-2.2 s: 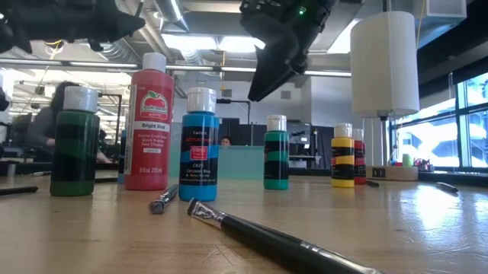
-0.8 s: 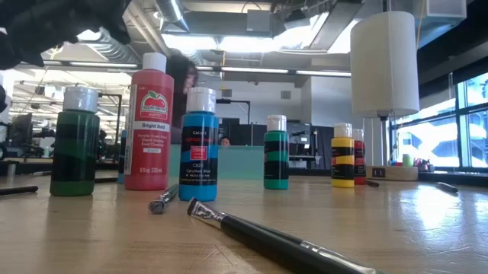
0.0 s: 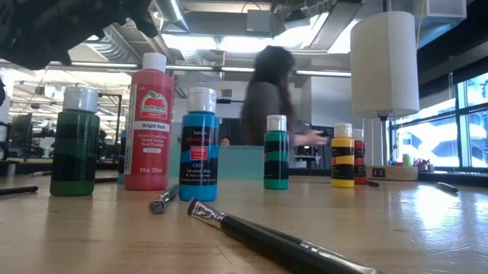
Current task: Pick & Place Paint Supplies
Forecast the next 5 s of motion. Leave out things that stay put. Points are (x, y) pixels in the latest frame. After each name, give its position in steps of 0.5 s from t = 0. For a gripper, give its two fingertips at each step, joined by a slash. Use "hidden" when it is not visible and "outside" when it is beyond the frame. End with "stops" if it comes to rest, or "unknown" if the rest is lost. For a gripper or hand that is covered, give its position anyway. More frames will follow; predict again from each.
robot's left gripper: outside outside outside outside (166, 60)/(167, 60) (152, 88)/(153, 88) (151, 104)/(152, 104) (155, 113)/(156, 112) stops

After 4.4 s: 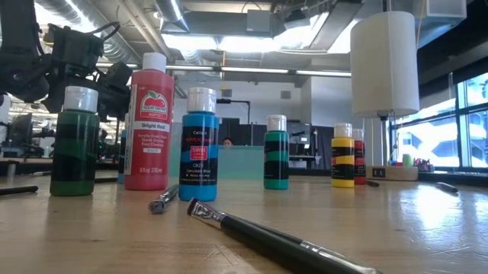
robot's left gripper: (156, 114)/(158, 113) (156, 111)/(158, 111) (157, 113)/(159, 113) (157, 112)/(159, 112) (156, 112)/(160, 112) (158, 93)/(164, 92) (159, 61)/(164, 61) (151, 45)/(156, 43) (150, 41)/(161, 40) (167, 20)/(175, 28) outside
robot's right gripper: outside outside outside outside outside outside (200, 1)/(200, 1) (201, 3)/(201, 3) (203, 6)/(203, 6) outside outside

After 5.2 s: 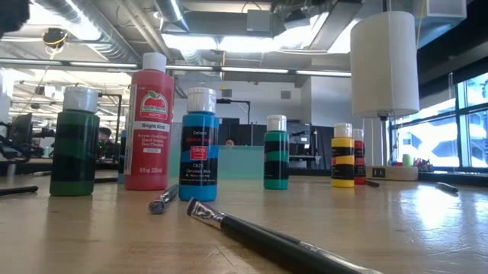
robot's right gripper: (315, 5)/(315, 5) (312, 12)/(312, 12) (311, 12)/(312, 12) (309, 16)/(309, 16) (307, 22)/(307, 22) (306, 23)/(306, 23) (307, 28)/(307, 28) (308, 45)/(308, 45) (299, 42)/(299, 42) stops

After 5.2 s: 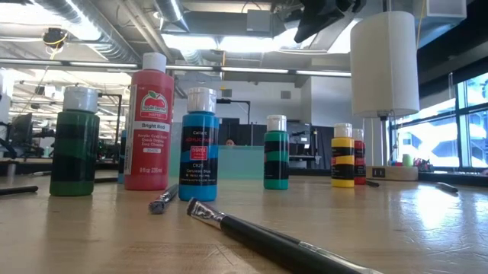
robot's left gripper: outside outside outside (86, 1)/outside (59, 30)/outside outside outside outside outside outside outside

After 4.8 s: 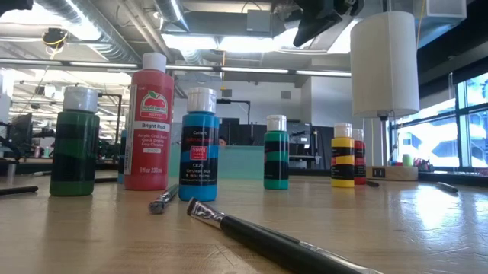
purple cloth: hidden hidden hidden hidden hidden hidden (86, 49) (82, 39) hidden hidden hidden
robot's left gripper: outside outside outside outside outside outside outside outside outside outside (205, 33)/(202, 32)

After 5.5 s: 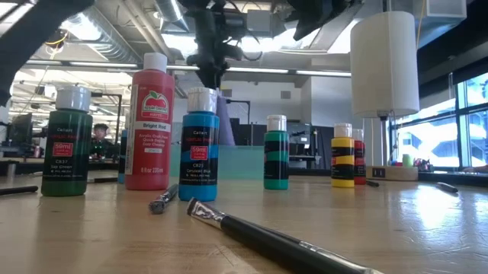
purple cloth: (213, 126) (215, 128) (215, 133) (214, 139) (214, 144) (216, 145) hidden hidden hidden hidden hidden
robot's left gripper: (216, 96)/(213, 96) (217, 95)/(213, 94) (216, 104)/(212, 105) (215, 117)/(210, 117) (217, 117)/(212, 117) (214, 117)/(209, 117) (206, 117)/(203, 116) (207, 117)/(206, 116) (205, 117)/(205, 116) (209, 117)/(209, 115) (194, 123)/(196, 122)
robot's right gripper: (296, 39)/(296, 39) (301, 48)/(301, 48) (301, 56)/(301, 56) (302, 63)/(302, 63) (306, 72)/(306, 72) stops

